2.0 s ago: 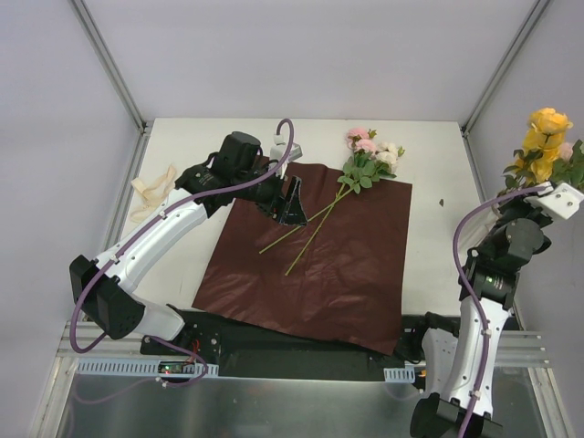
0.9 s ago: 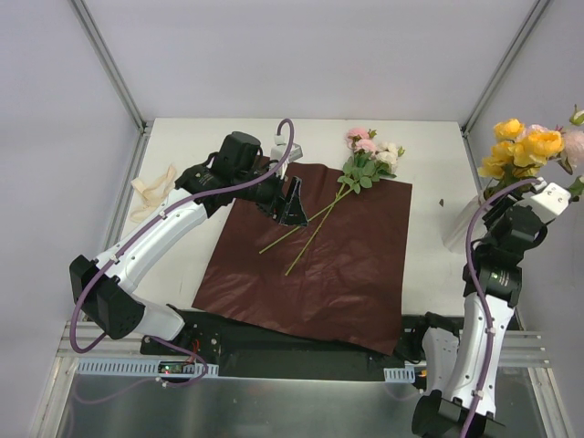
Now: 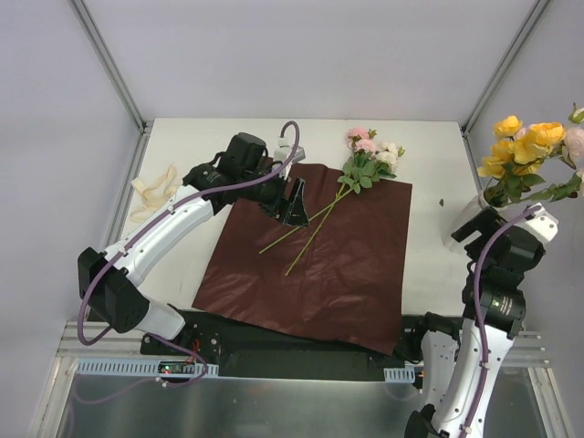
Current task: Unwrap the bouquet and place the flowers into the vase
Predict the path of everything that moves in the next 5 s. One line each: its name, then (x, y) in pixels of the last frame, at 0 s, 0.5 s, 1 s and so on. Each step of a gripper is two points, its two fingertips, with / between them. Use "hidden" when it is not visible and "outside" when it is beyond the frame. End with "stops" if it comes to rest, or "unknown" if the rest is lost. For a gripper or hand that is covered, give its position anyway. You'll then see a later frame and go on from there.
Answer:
cream white flower stem: (351, 187) (351, 187) (351, 187) (347, 183) (342, 179) (339, 180) (347, 204) (351, 213) (351, 217) (351, 218) (354, 210)
robot's left gripper: (293, 212)/(309, 222) (291, 219)/(306, 227) (301, 210)/(313, 215) (311, 216)/(316, 221) (311, 216)/(312, 216) (313, 193)/(313, 193) (320, 221)/(320, 221) (320, 234)/(321, 234) stops
robot's right gripper: (469, 224)/(498, 248) (380, 254)/(405, 265) (370, 264)/(397, 269) (379, 272)/(406, 277) (380, 272)/(406, 278) (380, 271)/(407, 278) (372, 258)/(398, 268) (355, 229)/(371, 247) (358, 215)/(365, 229) (354, 213)/(358, 222) (356, 206)/(356, 207)

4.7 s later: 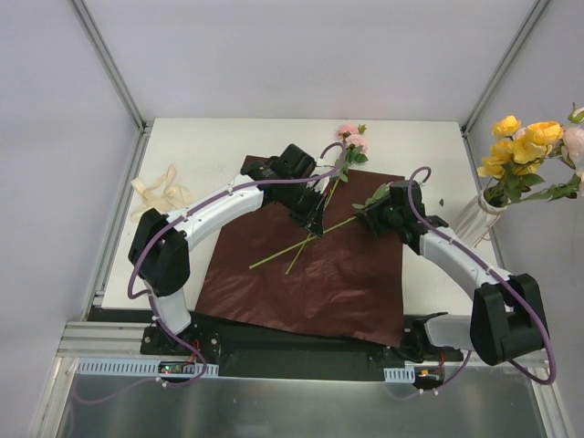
cream white flower stem: (350, 218) (358, 203) (368, 189) (419, 169) (489, 137) (523, 83) (544, 72) (555, 73) (552, 86) (548, 108) (543, 135)
robot's left gripper: (322, 235)/(323, 235) (320, 233)/(326, 236) (296, 210)/(310, 216) (275, 195)/(291, 200) (275, 195)/(291, 200) (288, 201)/(302, 203) (295, 203)/(309, 205) stops
robot's right gripper: (354, 213)/(356, 215) (358, 201)/(359, 202) (364, 196)/(364, 196) (409, 210)/(410, 210) (467, 197)/(469, 196) (502, 127)/(504, 127) (540, 94)/(542, 94) (551, 88)/(553, 88) (543, 108)/(545, 108) (533, 136)/(535, 136) (520, 160)/(522, 161)

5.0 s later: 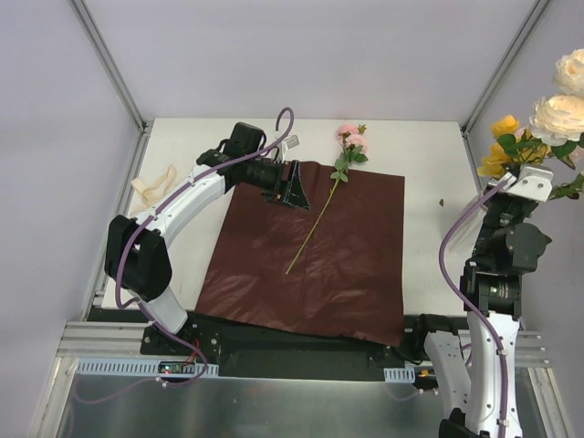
cream white flower stem: (543, 137) (541, 153) (536, 150) (498, 154) (486, 166) (497, 168) stops
robot's left gripper: (297, 205)/(310, 206) (298, 206)/(311, 208) (299, 206)/(312, 208) (301, 208)/(314, 210) (305, 212)/(318, 214) (307, 232)/(319, 238) (299, 237)/(308, 242) (301, 240)/(306, 243) (302, 241)/(302, 241) (304, 236)/(304, 236) (305, 234)/(306, 235)
robot's right gripper: (519, 162)/(521, 162) (513, 172)/(514, 173) (509, 178)/(515, 180) (487, 197)/(510, 204) (472, 214)/(507, 224) (436, 228)/(464, 236) (409, 250)/(430, 262) (395, 250)/(412, 263) (363, 242)/(382, 254) (341, 199)/(353, 213) (329, 190)/(336, 199)

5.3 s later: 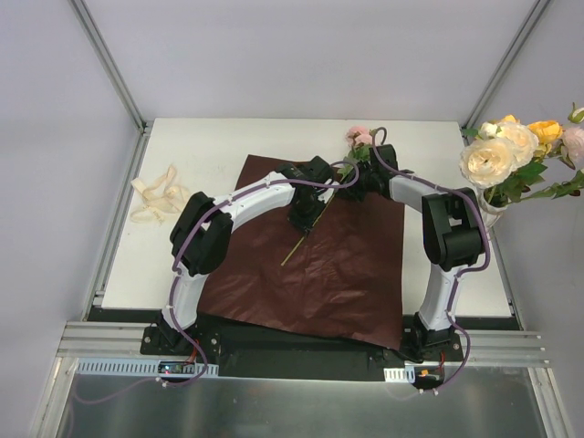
bright pink flower stem: (339, 181) (337, 171) (335, 155) (343, 131) (431, 121) (515, 134) (560, 122) (560, 78) (569, 81) (575, 93) (571, 115)
robot's left gripper: (306, 235)/(307, 235) (307, 233)/(308, 234) (282, 205)/(298, 210) (278, 199)/(294, 202) (282, 201)/(298, 203) stops
robot's right gripper: (332, 190)/(334, 192) (333, 188)/(333, 188) (330, 178)/(330, 178) (340, 189)/(340, 189) (420, 198)/(420, 198) (495, 207)/(495, 207) (553, 194)/(553, 194) (535, 146)/(535, 146) (564, 136)/(564, 136) (574, 131)/(574, 131) (563, 143)/(563, 143)

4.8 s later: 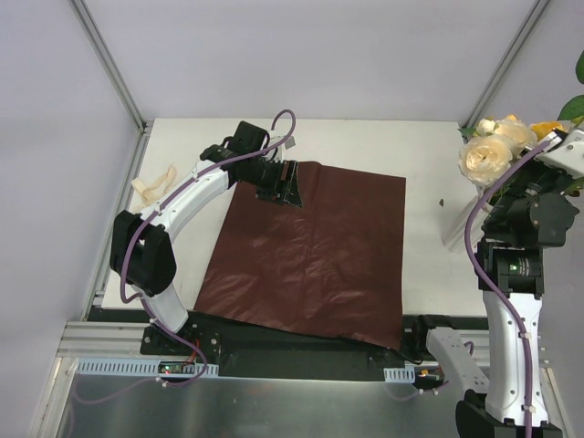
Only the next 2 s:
cream white flower stem: (495, 164) (491, 160) (486, 157) (488, 157) (495, 161)
bright pink flower stem: (575, 105) (562, 136) (548, 168) (544, 187) (546, 198)
robot's right gripper: (566, 138)/(566, 138) (558, 160)/(558, 160) (533, 175)/(545, 182) (505, 197)/(535, 217) (465, 233)/(498, 254)

